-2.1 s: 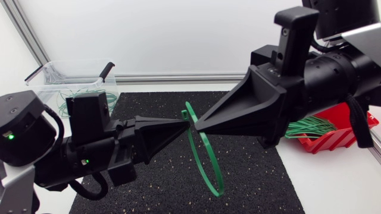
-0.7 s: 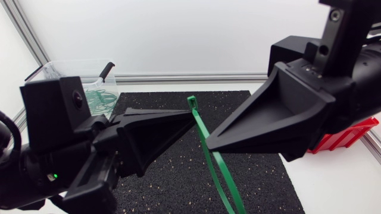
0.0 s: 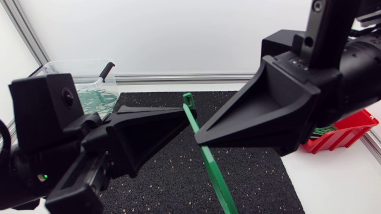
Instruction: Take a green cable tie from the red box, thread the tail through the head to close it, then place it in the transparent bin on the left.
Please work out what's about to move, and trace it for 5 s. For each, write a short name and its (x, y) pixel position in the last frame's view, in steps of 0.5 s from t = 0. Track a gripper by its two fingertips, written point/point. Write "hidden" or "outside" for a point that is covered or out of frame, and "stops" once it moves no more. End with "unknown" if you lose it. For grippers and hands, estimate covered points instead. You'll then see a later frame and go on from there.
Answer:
green cable tie: (213, 163) (213, 162) (213, 161) (213, 160) (213, 161) (212, 161) (212, 160) (211, 158) (206, 154) (203, 149) (205, 147)
robot's right gripper: (192, 142)/(192, 142) (193, 138)/(193, 138) (193, 132)/(193, 132) (193, 131)/(193, 131) (193, 132)/(193, 132) (194, 140)/(194, 140) (193, 136)/(193, 136) (193, 138)/(193, 138) (188, 132)/(188, 132) (182, 114)/(182, 114) (187, 112)/(187, 112)

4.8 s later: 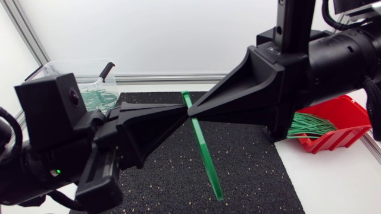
green cable tie: (204, 146) (206, 148) (208, 150) (205, 155) (205, 160) (205, 164) (202, 168) (202, 168) (203, 166) (171, 122) (107, 61)
robot's left gripper: (194, 111)/(194, 111) (200, 120)/(201, 120) (199, 124)/(199, 124) (195, 132)/(195, 132) (199, 142)/(199, 142) (198, 145)/(199, 145) (198, 148)/(198, 149) (200, 152)/(201, 152) (203, 153)/(203, 153) (166, 111)/(166, 112) (86, 46)/(86, 46)
robot's right gripper: (185, 114)/(185, 114) (187, 111)/(187, 111) (188, 101)/(196, 122) (207, 67)/(212, 98) (181, 105)/(186, 118) (182, 119)/(185, 125) (187, 129)/(189, 134) (191, 134)/(191, 134) (188, 122)/(188, 122) (200, 137)/(215, 139) (217, 133)/(238, 128)

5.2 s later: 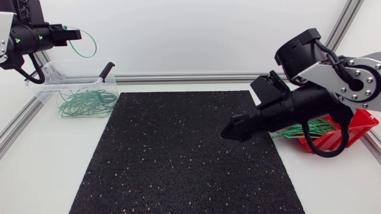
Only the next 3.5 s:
green cable tie: (80, 40) (78, 67) (77, 92) (76, 103) stops
robot's left gripper: (69, 34)/(69, 34) (69, 63)/(70, 63) (58, 67)/(81, 64) (53, 68)/(84, 66) (48, 99)/(80, 97) (44, 121)/(77, 119) (45, 129)/(78, 129) (45, 133)/(78, 134)
robot's right gripper: (219, 137)/(240, 130) (226, 149)/(247, 139) (235, 144)/(257, 133) (271, 130)/(297, 122) (293, 130)/(325, 122) (295, 130)/(330, 126) (297, 130)/(332, 128) (297, 130)/(332, 128)

